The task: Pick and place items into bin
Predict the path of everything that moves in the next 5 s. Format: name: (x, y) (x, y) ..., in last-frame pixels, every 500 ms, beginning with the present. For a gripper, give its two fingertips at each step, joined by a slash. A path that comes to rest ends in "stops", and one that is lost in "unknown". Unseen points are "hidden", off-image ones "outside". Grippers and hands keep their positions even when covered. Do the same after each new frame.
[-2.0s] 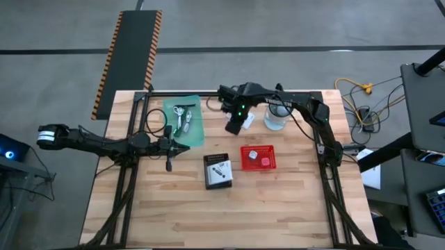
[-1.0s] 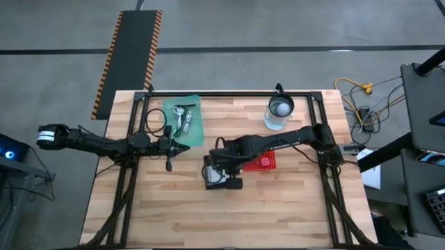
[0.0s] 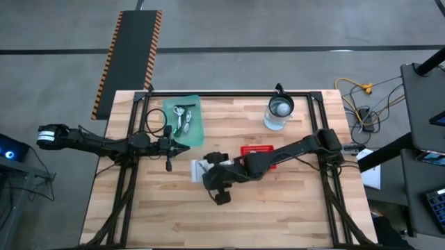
small white box: (199, 171) (211, 179) (218, 185) (220, 187) (220, 187) (219, 186) (218, 183) (219, 174) (220, 160) (215, 154) (214, 161)
robot's left gripper: (190, 148)/(190, 148) (182, 169)/(182, 169) (202, 166)/(197, 174) (219, 169)/(213, 179) (219, 174)/(211, 184) (224, 176)/(217, 184) (220, 181)/(219, 182) (217, 176)/(217, 177) (216, 160)/(216, 160) (212, 155)/(212, 155) (211, 162)/(212, 162)
robot's right gripper: (205, 180)/(205, 180) (217, 192)/(217, 192) (224, 196)/(224, 196) (225, 196)/(225, 196) (226, 196)/(226, 196) (225, 194)/(225, 194) (225, 194)/(225, 194) (233, 189)/(229, 183) (237, 171)/(235, 164) (240, 133)/(241, 127) (246, 116)/(248, 111)

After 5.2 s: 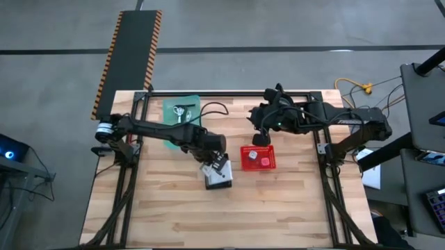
small white box: (213, 165) (215, 166) (216, 167) (219, 169) (225, 172) stops
robot's left gripper: (210, 161)/(211, 162) (210, 160)/(210, 160) (209, 166)/(210, 166) (209, 168)/(211, 168) (208, 167)/(214, 170) (215, 169)/(223, 174) (227, 158)/(228, 166) (209, 157)/(209, 158) (179, 149)/(179, 149) (175, 152)/(175, 152) (174, 150)/(174, 150)
robot's right gripper: (248, 117)/(249, 113) (250, 118)/(251, 114) (250, 118)/(251, 114) (250, 118)/(251, 114) (250, 118)/(251, 114) (250, 118)/(251, 114) (251, 123)/(251, 120) (254, 140)/(255, 137) (250, 148)/(251, 145) (259, 147)/(259, 146) (271, 139)/(271, 139)

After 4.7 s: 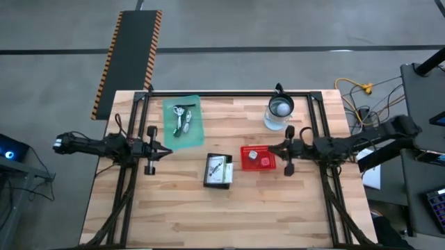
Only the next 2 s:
robot's right gripper: (266, 148)/(266, 148) (272, 136)/(272, 136) (279, 141)/(279, 141) stops

